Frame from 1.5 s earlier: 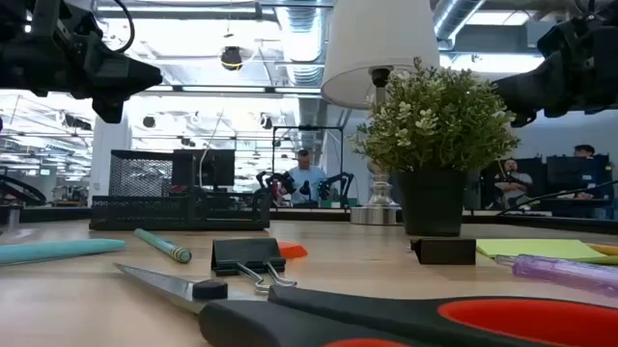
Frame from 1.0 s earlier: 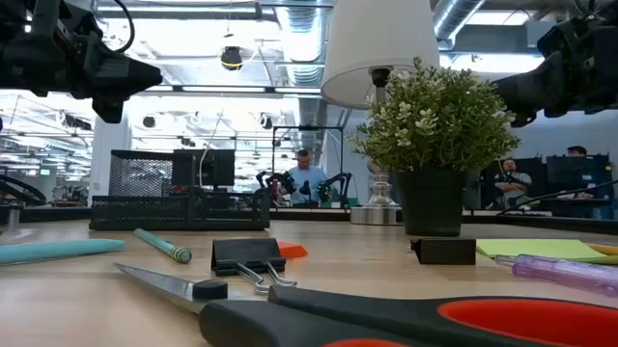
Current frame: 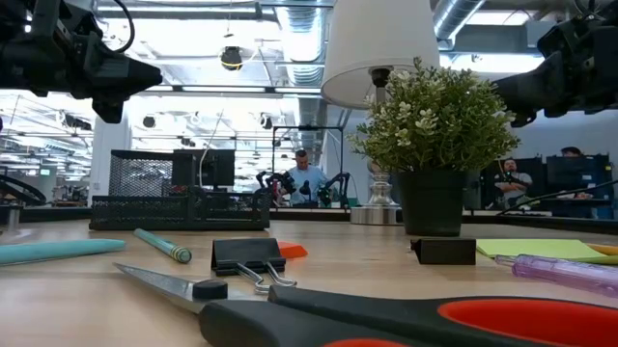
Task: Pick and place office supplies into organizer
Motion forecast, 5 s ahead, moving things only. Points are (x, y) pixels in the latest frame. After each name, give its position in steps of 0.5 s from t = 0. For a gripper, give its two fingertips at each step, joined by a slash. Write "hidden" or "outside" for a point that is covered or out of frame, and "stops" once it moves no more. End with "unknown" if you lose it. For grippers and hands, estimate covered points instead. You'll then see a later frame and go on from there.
robot's left gripper: (161, 78)/(159, 73) (161, 78)/(159, 73) (161, 78)/(159, 73) (161, 78)/(159, 73) (161, 78)/(159, 73) (161, 78)/(159, 73) (161, 78)/(159, 73) (161, 78)/(159, 73) (123, 48)/(115, 39) (154, 35)/(149, 27) (201, 35)/(198, 29)
robot's right gripper: (483, 91)/(475, 98) (483, 91)/(475, 98) (483, 91)/(475, 98) (483, 91)/(475, 98) (483, 91)/(475, 98) (483, 91)/(476, 98) (483, 91)/(476, 98) (483, 91)/(475, 98) (482, 79)/(475, 86) (494, 9)/(485, 18) outside/(485, 10)

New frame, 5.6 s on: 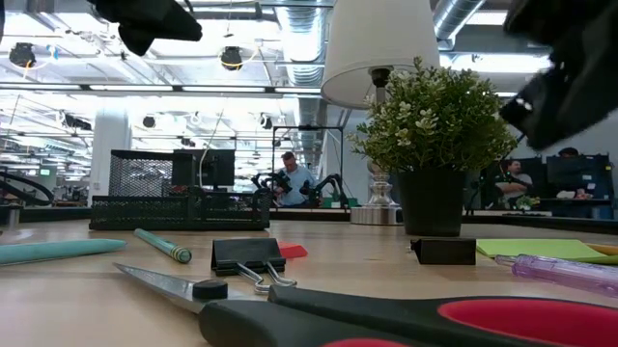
green sticky note pad: (546, 250) (546, 250) (546, 252) (545, 252) (544, 253) (495, 233) (378, 183) (327, 179) (276, 175) (242, 180) (232, 198)
black binder clip: (443, 252) (443, 252) (443, 252) (443, 252) (443, 252) (418, 251) (355, 251) stops
translucent purple pen: (566, 273) (566, 273) (566, 273) (566, 273) (566, 273) (563, 274) (554, 279) stops
robot's left gripper: (201, 34)/(201, 29) (202, 36)/(201, 31) (200, 39)/(200, 35) (193, 52)/(193, 48) (194, 52)/(193, 47) (193, 52)/(193, 48) (194, 51)/(194, 46) (197, 36)/(198, 33) (190, 15)/(191, 14) (185, 24)/(185, 22) (185, 24)/(185, 22)
robot's right gripper: (560, 144)/(535, 158) (541, 239)/(530, 239) (542, 230)/(530, 232) (554, 257)/(540, 257) (565, 272)/(549, 270) (549, 265)/(548, 266) (393, 156)/(393, 156) (272, 55)/(272, 55) (246, 135)/(246, 135) (262, 159)/(262, 159) (246, 148)/(248, 149)

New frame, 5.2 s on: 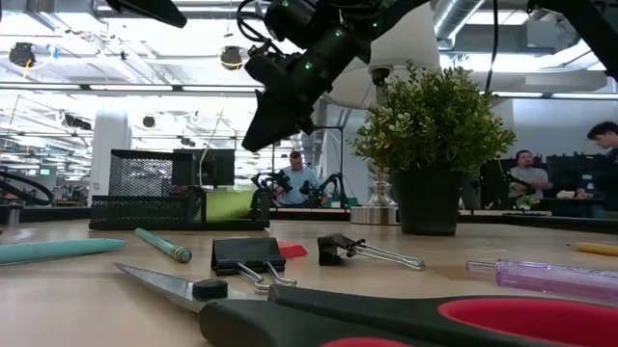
green sticky note pad: (229, 205) (229, 217) stops
orange-brown pen: hidden hidden hidden hidden hidden hidden hidden (17, 230) (50, 200) (98, 228) (98, 228)
robot's left gripper: (185, 24)/(186, 22) (171, 34)/(170, 31) (40, 122)/(41, 116) outside outside outside outside outside outside (73, 126)/(73, 126) (41, 187)/(33, 195)
robot's right gripper: (245, 148)/(250, 150) (245, 119)/(251, 124) (259, 3)/(260, 14) (310, 9)/(306, 21) (319, 16)/(313, 25) (317, 36)/(313, 43) (321, 44)/(317, 51) (329, 42)/(326, 51) (372, 85)/(368, 93) (442, 150)/(430, 157) (418, 152)/(409, 159)

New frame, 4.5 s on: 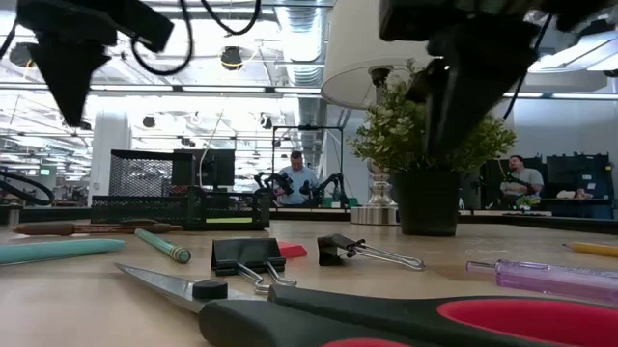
orange-brown pen: (98, 228) (98, 228) (98, 228) (106, 203) (133, 143) (166, 97) (177, 89) (167, 79) (164, 79) (175, 23) (182, 27)
robot's left gripper: (73, 126)/(73, 126) (41, 187)/(33, 195) (46, 229)/(37, 241) (42, 238)/(41, 239) (82, 99)/(82, 99) (122, 109)/(122, 109) (146, 86)/(146, 86) (123, 95)/(123, 95) (138, 91)/(138, 91) (152, 47)/(152, 47) (156, 45)/(156, 44)
robot's right gripper: (442, 150)/(430, 157) (418, 152)/(409, 159) (392, 153)/(387, 159) (354, 109)/(347, 120) (342, 99)/(336, 110) (336, 97)/(331, 108) (335, 98)/(330, 110) (322, 86)/(319, 99) outside (200, 10)/(207, 23) outside/(173, 2)

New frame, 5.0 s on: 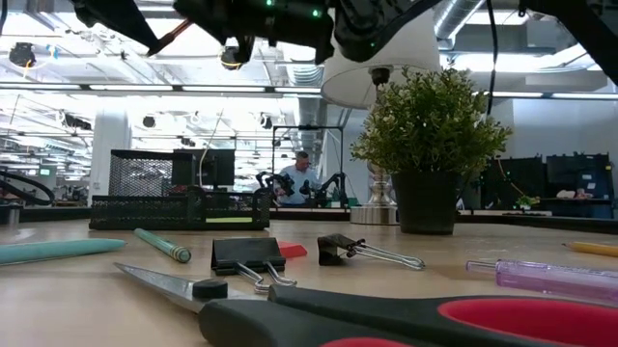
orange-brown pen: (182, 27) (182, 25) (182, 27) (180, 25) (180, 25) (187, 49) (185, 75) (177, 104) (177, 146) (171, 171) (167, 175)
robot's left gripper: (156, 45)/(156, 44) (160, 41)/(160, 41) (158, 41)/(158, 41) (159, 39)/(159, 39) (158, 39)/(158, 39) (158, 40)/(161, 36) outside outside outside outside (162, 9)/(159, 1)
robot's right gripper: outside/(173, 2) (152, 26)/(160, 38) (174, 17)/(182, 29) (175, 18)/(178, 23) (175, 17)/(177, 19) (175, 30)/(176, 32) (180, 69)/(182, 70) (170, 99)/(172, 100) (165, 134)/(170, 135) (164, 138)/(176, 142) (191, 86)/(199, 92)

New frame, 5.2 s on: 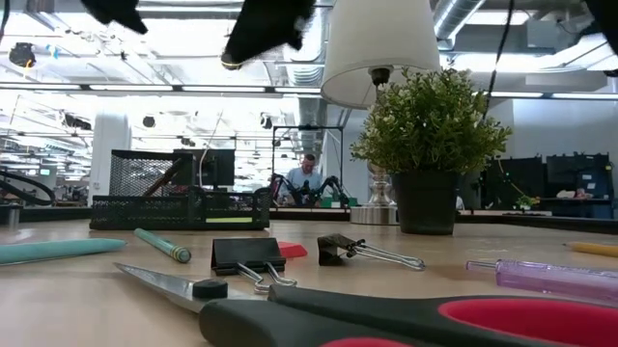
teal pen: (53, 251) (53, 251) (53, 251) (53, 251) (53, 251) (53, 251) (56, 248) (69, 230) (84, 185) (99, 113) (108, 69)
robot's left gripper: (145, 32)/(138, 21) (103, 128)/(80, 116) outside outside outside outside outside outside outside outside (44, 14)/(44, 14)
robot's right gripper: (235, 47)/(238, 56) outside outside outside outside outside outside outside outside (264, 1)/(262, 8) outside

